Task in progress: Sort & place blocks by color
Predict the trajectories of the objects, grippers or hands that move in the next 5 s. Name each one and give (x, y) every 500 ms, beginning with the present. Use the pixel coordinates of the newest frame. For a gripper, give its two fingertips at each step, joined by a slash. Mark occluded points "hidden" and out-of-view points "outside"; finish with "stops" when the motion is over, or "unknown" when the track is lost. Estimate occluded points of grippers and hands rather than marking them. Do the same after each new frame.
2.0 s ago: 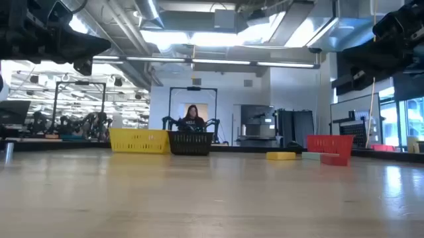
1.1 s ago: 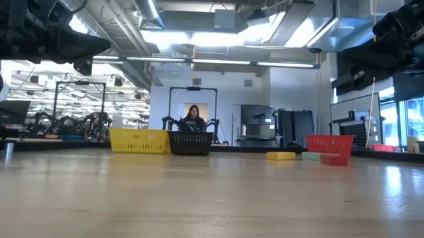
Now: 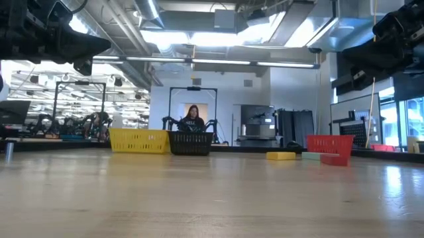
robot's left gripper: (110, 46)/(110, 46) (110, 46)/(110, 46) (110, 46)/(110, 46) (110, 46)/(110, 46) (110, 42)/(110, 42) (120, 6)/(120, 6) outside outside outside outside outside

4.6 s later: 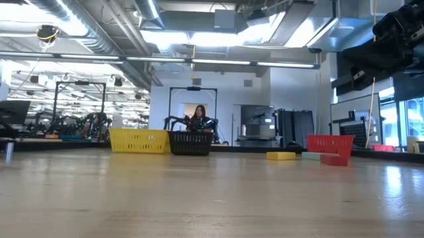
yellow block: hidden hidden hidden hidden hidden hidden (80, 53) (158, 9) (166, 9) (168, 12) (168, 13)
robot's left gripper: outside outside outside outside outside outside (85, 73)/(73, 68) (165, 9)/outside (167, 21)/(166, 11) (167, 26)/(167, 16) (167, 24)/(167, 15)
robot's right gripper: (341, 55)/(340, 56) (341, 55)/(340, 56) (341, 55)/(340, 56) (341, 55)/(340, 56) (341, 55)/(340, 56) (341, 55)/(340, 56) (341, 55)/(340, 56) (341, 56)/(340, 56) (341, 56)/(340, 56) outside outside

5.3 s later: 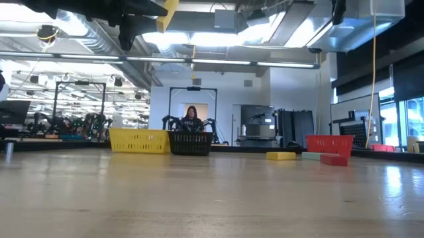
yellow block: (168, 13) (153, 57) (140, 120) (140, 139) hidden hidden hidden hidden hidden hidden hidden
robot's left gripper: (167, 25)/(167, 15) (146, 65)/(150, 62) (134, 118)/(132, 120) (138, 128)/(135, 132) (139, 115)/(136, 118) (172, 37)/(175, 28) outside stops
robot's right gripper: outside outside outside/(291, 5) (287, 5)/(287, 10) (287, 5)/(287, 10) (287, 5)/(287, 10) (287, 5)/(287, 10) (271, 26)/(274, 37) (293, 109)/(313, 113) (279, 136)/(299, 145) (273, 146)/(294, 153)

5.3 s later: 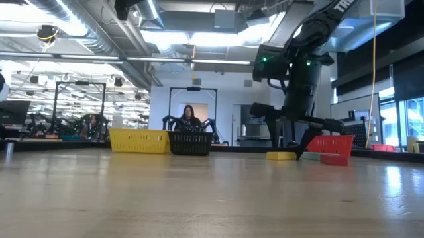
yellow block: (281, 156) (283, 156) (285, 157) (285, 157) (285, 157) (285, 157) (285, 157) (285, 157) (284, 154) (280, 135) (274, 114)
robot's right gripper: (274, 154)/(296, 161) (277, 154)/(295, 160) (285, 144)/(288, 145) (283, 95)/(283, 95) (293, 96)/(294, 96) (277, 100)/(295, 110) (267, 118)/(291, 121) (269, 148)/(293, 147) (273, 163)/(298, 163) (298, 155)/(307, 154) (258, 103)/(265, 111)

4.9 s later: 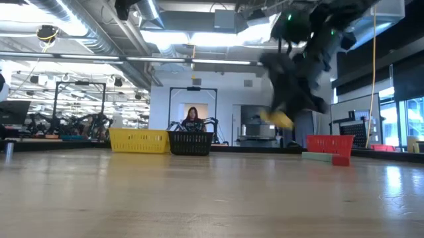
yellow block: (277, 118) (255, 85) (243, 65) (236, 51) (222, 40) (208, 43) (199, 43) (199, 45) (192, 44) (155, 28) hidden
robot's left gripper: outside outside outside (171, 7)/outside (192, 28)/(198, 4) (196, 50)/(205, 27) (196, 53)/(206, 29) (196, 50)/(201, 40) (193, 53)/(195, 48) (157, 29)/(159, 25) outside
robot's right gripper: (267, 116)/(274, 122) (241, 69)/(245, 78) (238, 64)/(242, 73) (231, 46)/(235, 57) (218, 39)/(222, 48) (205, 45)/(208, 54) (196, 43)/(200, 52) (196, 44)/(200, 52) (206, 36)/(213, 57) (287, 64)/(292, 78) outside/(257, 8)

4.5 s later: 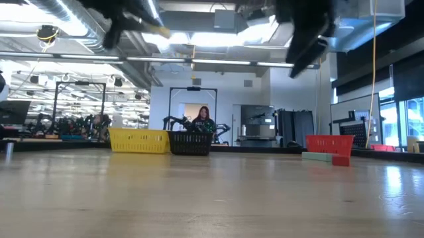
yellow block: (155, 28) hidden hidden (156, 65) (146, 110) hidden hidden hidden hidden hidden hidden
robot's left gripper: (157, 29)/(159, 25) outside outside (160, 42)/(162, 40) (143, 118)/(146, 116) (139, 120)/(146, 117) (162, 66)/(168, 55) outside outside outside outside
robot's right gripper: (287, 64)/(292, 78) outside/(257, 8) outside outside outside outside/(252, 2) outside/(251, 2) outside/(252, 4) (270, 34)/(289, 58) (310, 117)/(340, 122) (307, 148)/(338, 151)

